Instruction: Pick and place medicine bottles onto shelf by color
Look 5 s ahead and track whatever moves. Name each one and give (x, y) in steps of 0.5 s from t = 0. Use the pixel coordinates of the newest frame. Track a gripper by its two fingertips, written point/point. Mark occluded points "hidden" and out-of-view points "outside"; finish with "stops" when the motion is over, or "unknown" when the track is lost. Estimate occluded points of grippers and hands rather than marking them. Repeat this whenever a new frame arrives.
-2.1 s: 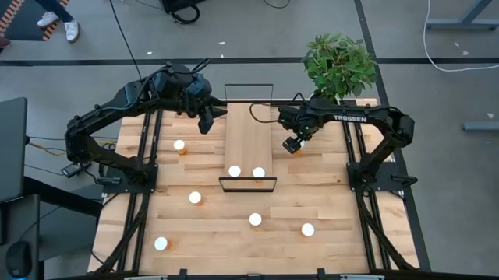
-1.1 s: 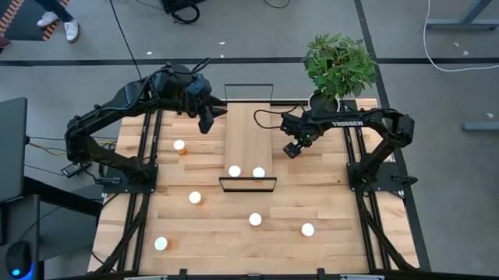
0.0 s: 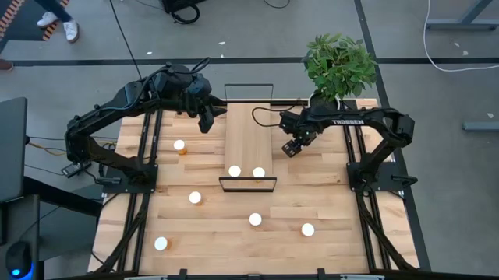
robot's left gripper: (223, 102)/(227, 110) (223, 102)/(227, 110) (217, 92)/(221, 100) (208, 82)/(213, 90) (208, 82)/(213, 89) (209, 81)/(213, 89) (209, 81)/(213, 89) (208, 82)/(213, 90) (208, 82)/(213, 90) (208, 82)/(213, 90) (198, 92)/(204, 99)
robot's right gripper: (294, 150)/(302, 144) (278, 141)/(285, 134) (267, 152)/(274, 145) (261, 160)/(267, 152) (258, 156)/(264, 148) (261, 158)/(268, 150) (261, 159)/(268, 151) (260, 162)/(269, 152) (259, 162)/(267, 152) (257, 161)/(265, 151) (254, 154)/(262, 144)

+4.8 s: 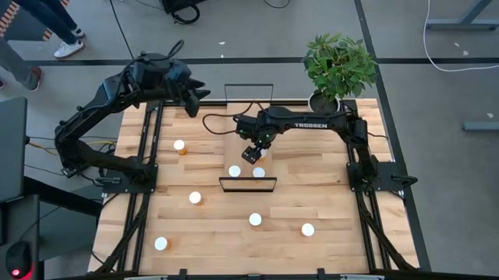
robot's left gripper: (205, 85)/(210, 91) (186, 103)/(193, 108) (177, 110)/(186, 119) (173, 134)/(185, 144) (172, 141)/(185, 152) (177, 140)/(189, 149) (174, 141)/(187, 150) (176, 142)/(186, 149) (178, 144)/(187, 150) (190, 133)/(197, 141) (218, 128)/(223, 138)
robot's right gripper: (253, 156)/(261, 146) (253, 148)/(261, 138) (258, 134)/(267, 123) (269, 119)/(278, 106) (269, 116)/(279, 103) (268, 115)/(278, 103) (268, 115)/(278, 103) (268, 115)/(278, 103) (271, 116)/(281, 103) (284, 102)/(296, 91) (293, 94)/(304, 84)

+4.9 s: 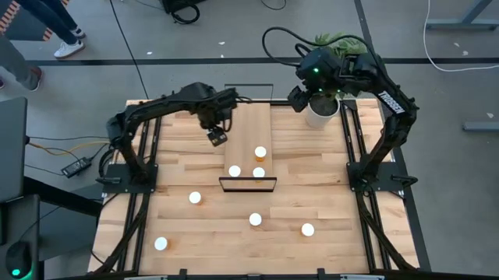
robot's left gripper: (212, 128)/(217, 137) (229, 140)/(233, 151) (233, 144)/(236, 154) (235, 145)/(238, 156) (235, 143)/(237, 154) (234, 141)/(237, 155) (235, 140)/(238, 155) (233, 135)/(237, 151) (221, 139)/(228, 152) (194, 176)/(199, 191) (188, 186)/(191, 201)
robot's right gripper: (291, 95)/(303, 85) (302, 90)/(314, 80) (303, 91)/(314, 81) (303, 91)/(314, 81) (303, 91)/(314, 81) (303, 91)/(314, 81) (303, 91)/(314, 81) (302, 96)/(312, 85) (321, 116)/(329, 103) (323, 143)/(331, 131) (319, 155)/(326, 141)

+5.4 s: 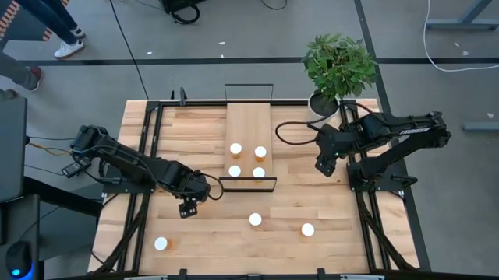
robot's left gripper: (187, 190)/(191, 205) (191, 184)/(196, 202) (195, 185)/(198, 204) (195, 188)/(198, 206) (195, 188)/(198, 206) (196, 189)/(198, 203) (195, 184)/(196, 196) (198, 173)/(198, 184) (214, 141)/(215, 152) (227, 117)/(229, 127) (232, 118)/(234, 129)

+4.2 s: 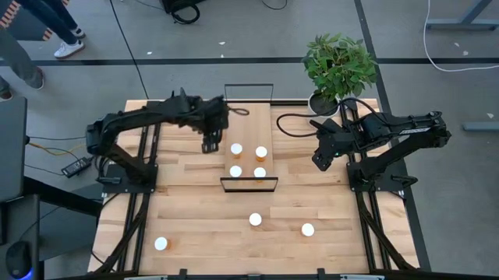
robot's left gripper: (216, 127)/(218, 139) (230, 116)/(232, 127) (236, 120)/(237, 130) (237, 122)/(238, 133) (236, 124)/(238, 134) (236, 124)/(238, 135) (236, 124)/(238, 135) (235, 122)/(238, 135) (237, 117)/(241, 130) (243, 124)/(247, 136) (245, 134)/(247, 146)
robot's right gripper: (315, 153)/(326, 142) (315, 152)/(326, 142) (315, 147)/(326, 137) (315, 145)/(326, 136) (315, 145)/(326, 136) (315, 145)/(326, 136) (315, 145)/(326, 136) (315, 146)/(326, 137) (311, 148)/(321, 139) (310, 161)/(319, 150) (304, 196)/(312, 182)

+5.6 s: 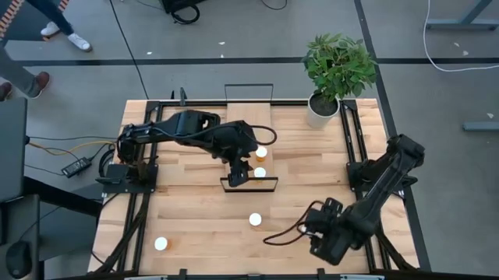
robot's left gripper: (249, 157)/(252, 169) (247, 166)/(250, 177) (244, 167)/(247, 178) (244, 169)/(247, 179) (245, 168)/(248, 178) (245, 167)/(248, 177) (245, 167)/(248, 177) (245, 168)/(248, 178) (236, 168)/(239, 178) (229, 163)/(232, 173) (226, 158)/(229, 168)
robot's right gripper: (311, 237)/(317, 219) (303, 240)/(309, 222) (305, 234)/(309, 217) (308, 237)/(310, 219) (307, 239)/(309, 221) (307, 237)/(310, 220) (305, 237)/(308, 223) (307, 236)/(309, 224) (300, 221)/(303, 209) (284, 189)/(288, 176) (267, 155)/(272, 143)

